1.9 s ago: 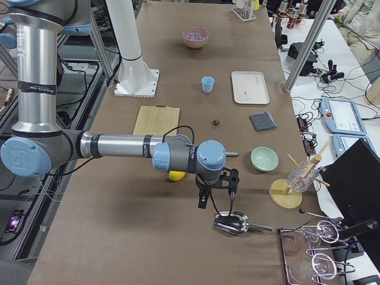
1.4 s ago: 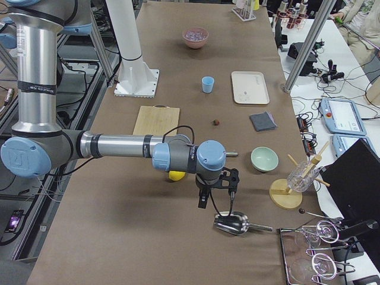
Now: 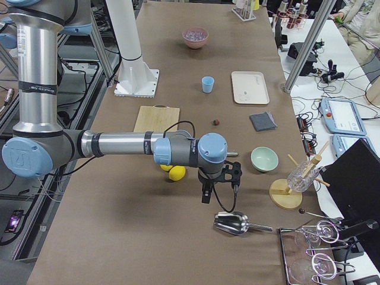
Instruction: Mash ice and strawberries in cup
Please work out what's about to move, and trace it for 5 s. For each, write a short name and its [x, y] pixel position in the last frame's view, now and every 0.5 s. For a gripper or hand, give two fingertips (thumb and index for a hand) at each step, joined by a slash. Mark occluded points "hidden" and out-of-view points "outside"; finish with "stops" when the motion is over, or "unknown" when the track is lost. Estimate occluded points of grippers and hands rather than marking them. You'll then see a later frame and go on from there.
hand on the left: [332, 15]/[329, 17] [333, 16]/[330, 18] [334, 17]/[331, 20] [338, 21]/[335, 24] [340, 24]/[337, 27] [338, 23]/[335, 25] [336, 21]/[334, 23] [336, 20]/[333, 22] [338, 20]/[335, 22] [343, 23]/[340, 25] [349, 25]/[345, 28]
robot's left gripper: outside outside outside outside outside outside outside/[215, 4] [209, 16]/[207, 21] [202, 29]/[199, 33] [200, 34]/[197, 37] [199, 35]/[196, 39]
robot's right gripper: [209, 177]/[206, 199] [209, 178]/[207, 199] [212, 174]/[210, 195] [212, 173]/[210, 195] [213, 171]/[211, 192] [214, 168]/[213, 189] [211, 170]/[209, 191] stops

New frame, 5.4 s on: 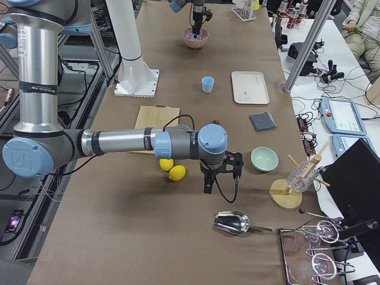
clear ice cube: [194, 39] [194, 39] [194, 39] [194, 39] [198, 34] [203, 31] [205, 45] [208, 60] [210, 71] hidden hidden
hand on the left: [353, 27]/[349, 30] [347, 24]/[343, 27] [341, 21]/[338, 23] [337, 18]/[334, 21] [337, 18]/[334, 21] [337, 18]/[334, 21] [337, 19]/[334, 21] [337, 20]/[334, 22] [340, 22]/[337, 25] [350, 28]/[347, 32] [360, 35]/[356, 39]
robot's left gripper: [198, 37]/[196, 40] [198, 39]/[196, 42] [197, 40]/[194, 43] [196, 41]/[194, 42] [197, 34]/[195, 36] [204, 32]/[203, 33] [213, 47]/[212, 48] [211, 65]/[210, 66] [209, 74]/[208, 76] [208, 77]/[208, 78] [211, 69]/[209, 73]

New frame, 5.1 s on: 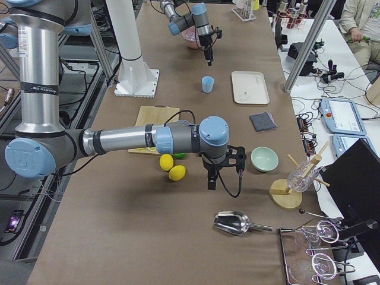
hand on the left: [362, 36]/[358, 40] [364, 36]/[361, 41] [366, 36]/[362, 41] [368, 35]/[365, 40] [371, 33]/[368, 39] stops
robot's left gripper: [212, 64]/[210, 69] [216, 38]/[213, 43] [207, 26]/[204, 32] [198, 29]/[197, 36] [194, 33]/[193, 39] [194, 37]/[193, 42] stops

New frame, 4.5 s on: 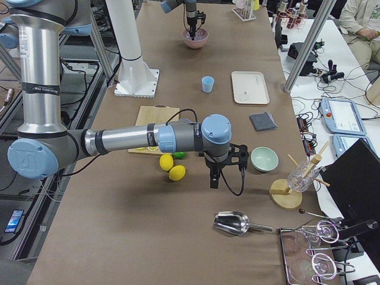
clear ice cube: [193, 40] [195, 38] [196, 36] [199, 32] [205, 30] [212, 38] [214, 54] [215, 65] hidden hidden hidden
hand on the left: [376, 32]/[373, 37] [374, 34]/[371, 39] [372, 35]/[369, 40] [371, 36]/[368, 41] [371, 36]/[368, 41] [371, 36]/[368, 41] [371, 36]/[368, 41] [371, 36]/[367, 41] [371, 37]/[367, 42] [371, 37]/[367, 42] [368, 37]/[364, 42]
robot's left gripper: [194, 39]/[193, 43] [194, 39]/[194, 42] [197, 37]/[196, 39] [200, 33]/[199, 35] [205, 29]/[204, 30] [214, 38]/[213, 39] [212, 57]/[211, 58] [217, 70]/[217, 71] [213, 77]/[212, 78] [211, 78]/[210, 80] [212, 65]/[210, 70]

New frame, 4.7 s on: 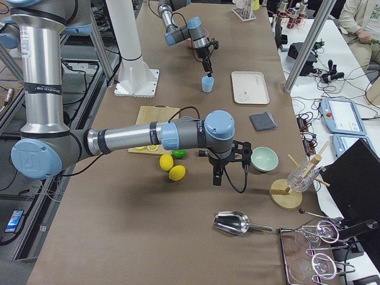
hand on the left: [370, 37]/[367, 42] [366, 37]/[362, 41] [361, 36]/[358, 40] [355, 36]/[352, 40] [351, 37]/[349, 42] [348, 39]/[347, 43] outside outside outside outside outside
hand on the right: outside outside [374, 43]/[371, 47] [368, 42]/[365, 46] [364, 44]/[360, 48] [360, 46]/[356, 51] [357, 48]/[353, 52] [355, 50]/[353, 54] [355, 51]/[355, 56] stops
robot's left gripper: [211, 76]/[210, 79] [213, 55]/[210, 60] [213, 34]/[208, 40] [205, 24]/[200, 30] [203, 26]/[198, 33] [202, 31]/[197, 37] [198, 34]/[193, 40] [197, 35]/[192, 40] stops

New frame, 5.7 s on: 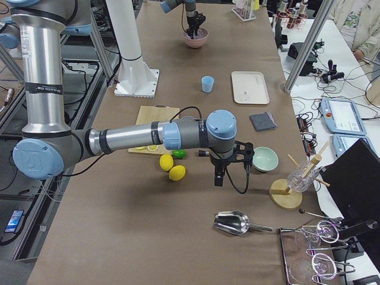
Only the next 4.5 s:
clear ice cube: [194, 38] [194, 38] [194, 37] [198, 39] [206, 42] [214, 46] [213, 57] [211, 67] [210, 75] hidden
robot's left gripper: [197, 38]/[193, 41] [196, 38]/[193, 41] [195, 39]/[194, 40] [196, 35]/[194, 37] [205, 37]/[204, 38] [215, 48]/[214, 49] [210, 64]/[209, 65] [211, 74]/[210, 75] [211, 76]/[210, 78] [212, 70]/[209, 75]
robot's right gripper: [222, 162]/[220, 183] [222, 162]/[220, 183] [222, 162]/[220, 183] [222, 161]/[220, 182] [222, 161]/[220, 182] [222, 159]/[220, 180] [223, 157]/[222, 178] [223, 158]/[222, 178] [223, 158]/[221, 178] [225, 155]/[224, 176]

